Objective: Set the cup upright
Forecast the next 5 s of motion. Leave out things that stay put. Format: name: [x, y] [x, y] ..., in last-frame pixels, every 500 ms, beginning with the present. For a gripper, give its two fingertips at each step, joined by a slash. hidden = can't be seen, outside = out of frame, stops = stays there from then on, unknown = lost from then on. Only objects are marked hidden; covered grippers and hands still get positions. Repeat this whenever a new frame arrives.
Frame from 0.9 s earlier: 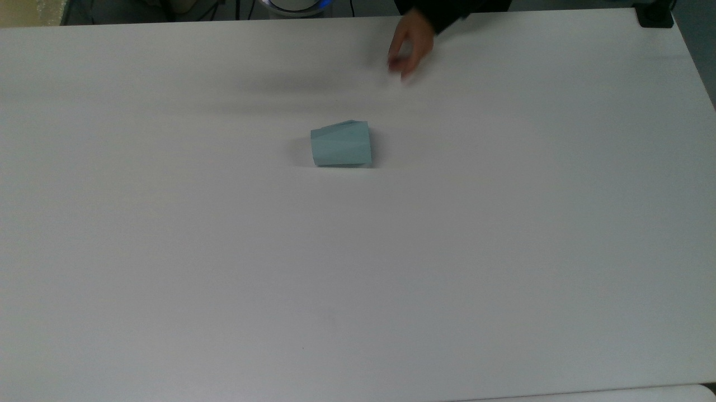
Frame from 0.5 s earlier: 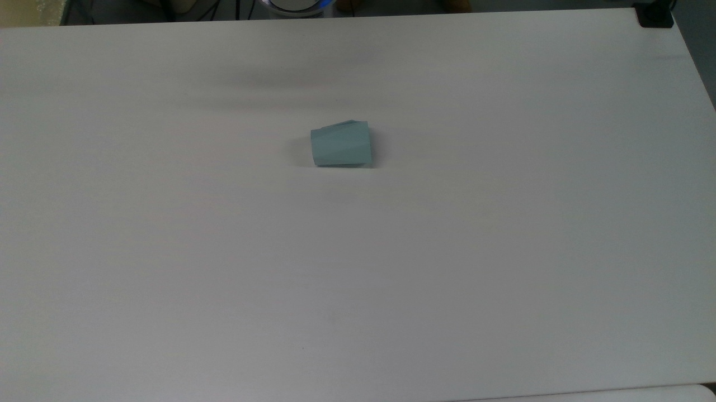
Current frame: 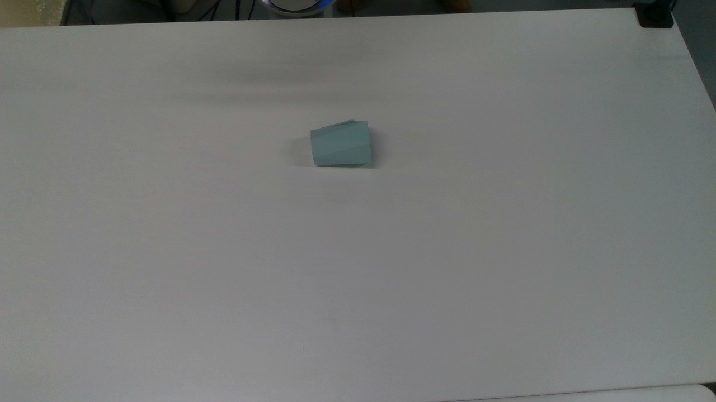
black robot gripper: outside outside outside [291, 42]/[349, 55] [337, 70]/[383, 87] [362, 98]/[398, 117] [361, 119]/[392, 137] [356, 127]/[384, 145] [350, 133]/[370, 146] [349, 137]/[357, 143] [349, 137]/[354, 141]

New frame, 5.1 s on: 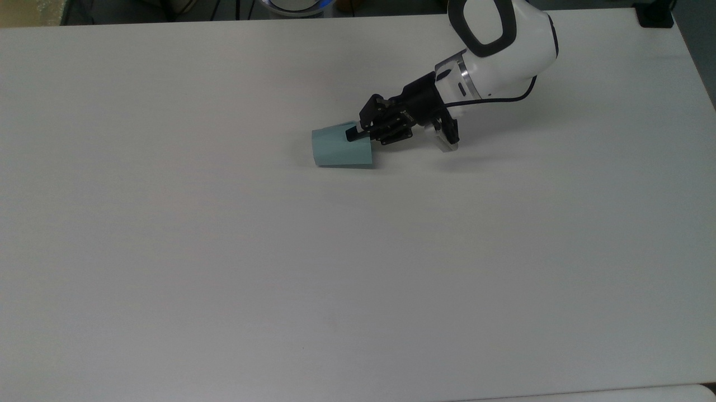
teal faceted cup: [343, 145] [344, 145] [344, 129] [322, 110] [305, 88] [293, 129] [293, 148] [298, 152] [305, 153] stops
black robot gripper: [349, 137]/[354, 141] [346, 135]/[351, 139] [337, 118]/[343, 122] [304, 103]/[309, 106] [274, 88]/[280, 89] [264, 130]/[269, 131] [265, 149]/[270, 150] [271, 153]/[276, 154] [279, 156]/[285, 156] [267, 149]/[301, 152] [249, 126]/[304, 133]

